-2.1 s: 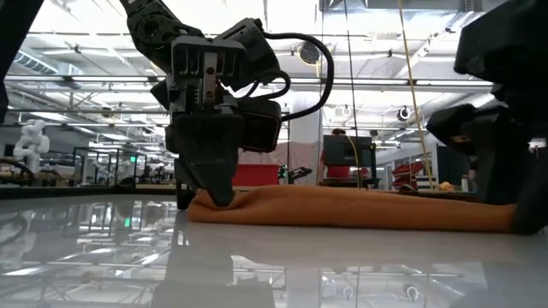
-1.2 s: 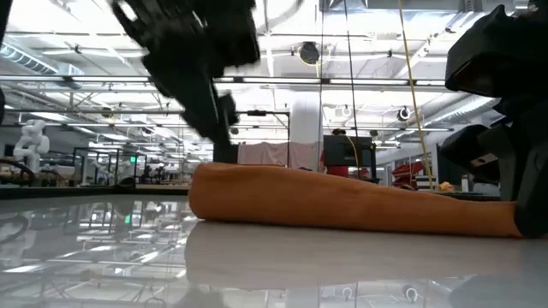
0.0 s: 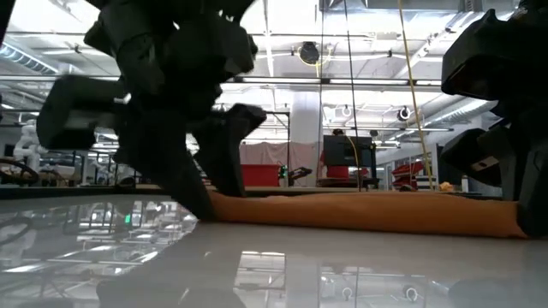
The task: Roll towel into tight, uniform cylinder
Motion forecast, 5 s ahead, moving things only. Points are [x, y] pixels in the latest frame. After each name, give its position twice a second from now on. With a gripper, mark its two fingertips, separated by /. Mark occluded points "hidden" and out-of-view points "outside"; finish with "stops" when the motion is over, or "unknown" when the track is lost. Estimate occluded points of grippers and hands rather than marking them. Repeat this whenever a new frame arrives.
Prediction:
orange towel: [370, 213] [376, 213] [371, 197] [362, 198] [352, 205] [347, 207] [342, 207] [332, 207] [323, 202] [350, 190] [352, 200]
robot's left gripper: [239, 207]/[206, 218] [232, 223]/[230, 223] [207, 208]/[206, 206] [209, 203]/[209, 201] [205, 214]/[204, 212] [210, 213]/[209, 211] [209, 209]/[209, 207] [203, 204]/[203, 201] [188, 203]/[187, 200] [167, 191]/[166, 184] [189, 199]/[189, 194]
robot's right gripper: [532, 246]/[531, 246] [534, 238]/[533, 238] [516, 164]/[516, 165] [520, 216]/[520, 226] [505, 160]/[492, 182] outside/[506, 155] [495, 210]/[450, 199] [488, 247]/[457, 237] [501, 244]/[500, 244] [500, 145]/[500, 146] [510, 200]/[510, 200]

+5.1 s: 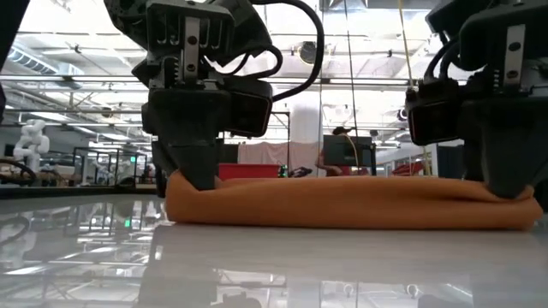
orange towel: [353, 202] [349, 200] [347, 198] [350, 201] [357, 205] [365, 206] [368, 205] [368, 207] [362, 207] [352, 191] [351, 177]
robot's left gripper: [192, 201]/[192, 196] [200, 188]/[196, 166] [189, 106]/[157, 70] [212, 161]/[180, 146] [221, 202]/[196, 200] [236, 190]/[214, 199] [244, 173]/[223, 189] [249, 205]/[215, 219] [224, 225]/[218, 227] [184, 200]/[181, 198] [178, 152]/[176, 147]
robot's right gripper: [510, 203]/[510, 203] [499, 218]/[499, 218] [501, 218]/[501, 219] [499, 217]/[499, 217] [496, 216]/[496, 216] [496, 214]/[496, 215] [495, 213]/[495, 213] [495, 212]/[495, 213] [494, 212]/[494, 212] [517, 185]/[517, 186] outside

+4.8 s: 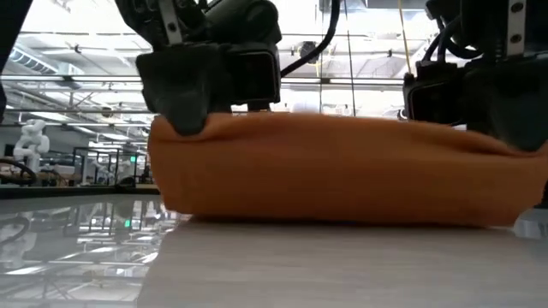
orange towel: [351, 171] [351, 185] [351, 199] [354, 199] [357, 200] [360, 200] [360, 197] [360, 185] [354, 184] [359, 187] [375, 195]
robot's left gripper: [178, 147]/[176, 143] [175, 207]/[174, 203] [171, 220]/[171, 216] [178, 224]/[178, 220] [180, 225]/[180, 221] [188, 224]/[188, 220] [199, 206]/[196, 180] [215, 139]/[192, 108] [201, 87]/[148, 82] [224, 163]/[180, 184] [234, 211]/[196, 233]
robot's right gripper: [528, 156]/[528, 156] [540, 189]/[540, 189] outside outside outside/[495, 158] [544, 213]/[485, 202] [544, 227]/[541, 227] outside [475, 147]/[475, 147] [485, 163]/[485, 163] [485, 158]/[486, 166]

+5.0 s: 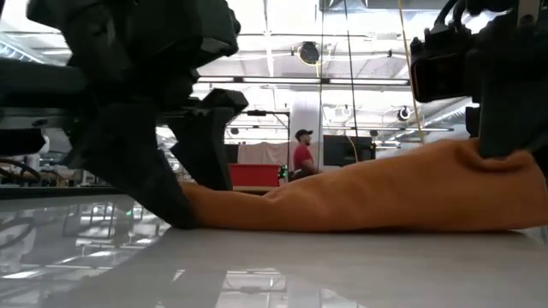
orange towel: [375, 195] [392, 198] [401, 196] [374, 197] [335, 196] [333, 195] [330, 196] [327, 197] [332, 191] [349, 185] [363, 192]
robot's left gripper: [234, 211]/[196, 233] [235, 220]/[230, 222] [251, 215]/[248, 216] [251, 220]/[249, 220] [259, 205]/[258, 205] [259, 202]/[259, 202] [263, 199]/[262, 198] [263, 196]/[262, 196] [259, 185]/[258, 184] [261, 178]/[261, 176] [270, 194]/[272, 191]
robot's right gripper: [485, 158]/[486, 166] [539, 62]/[495, 126] [521, 176]/[502, 186] [423, 218]/[423, 215] [376, 209]/[379, 207] [372, 122]/[364, 129] [422, 174]/[396, 165] [407, 212]/[389, 200] [422, 204]/[421, 205] [455, 187]/[454, 187] [469, 211]/[469, 212]

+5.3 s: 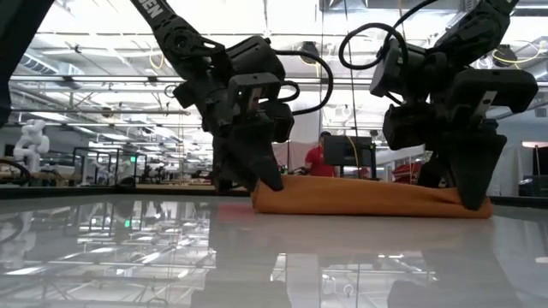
orange towel: [371, 197] [369, 194] [369, 194] [370, 195] [373, 198] [377, 198] [383, 195] [384, 192] [377, 191] [372, 188] [388, 191]
robot's left gripper: [274, 199]/[278, 189] [276, 149]/[275, 126] [271, 144]/[246, 143] [277, 170]/[261, 179] [278, 193]/[264, 204] [276, 208]/[272, 211] [264, 208]/[263, 208] [276, 176]/[275, 174] [260, 177]/[260, 174] [281, 137]/[280, 133] [277, 160]/[272, 141]
robot's right gripper: [473, 210]/[473, 211] [472, 207]/[472, 207] [470, 206]/[470, 207] [468, 206]/[467, 207] [462, 203]/[462, 204] [464, 192]/[462, 196] [503, 121]/[465, 148] [546, 156]/[480, 161] [489, 193]/[449, 179] [499, 214]/[482, 208] outside

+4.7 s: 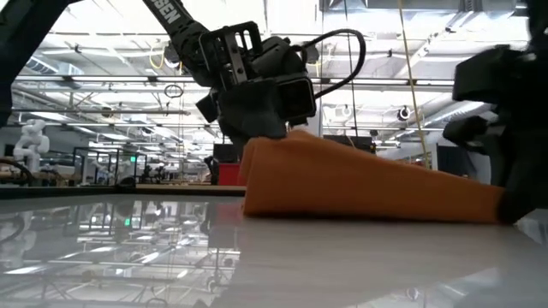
orange towel: [370, 186] [395, 192] [402, 192] [407, 195] [410, 197] [413, 198] [389, 191] [375, 188] [375, 191] [381, 188] [385, 194]
robot's left gripper: [278, 142]/[277, 138] [284, 147]/[274, 112] [277, 112]/[242, 103] [295, 159]/[275, 170] [293, 204]/[274, 216] [287, 214]/[286, 214] [265, 188]/[264, 186] [259, 166]/[258, 163] [250, 181]/[249, 174] [267, 153]/[258, 136] [275, 132]/[221, 108]
robot's right gripper: [507, 223]/[505, 222] outside outside [540, 195]/[540, 195] [532, 188]/[532, 188] [523, 125]/[499, 159] [534, 111]/[483, 138] [505, 194]/[460, 189] [508, 215]/[492, 214] [541, 228]/[540, 228] [543, 227]/[543, 227]

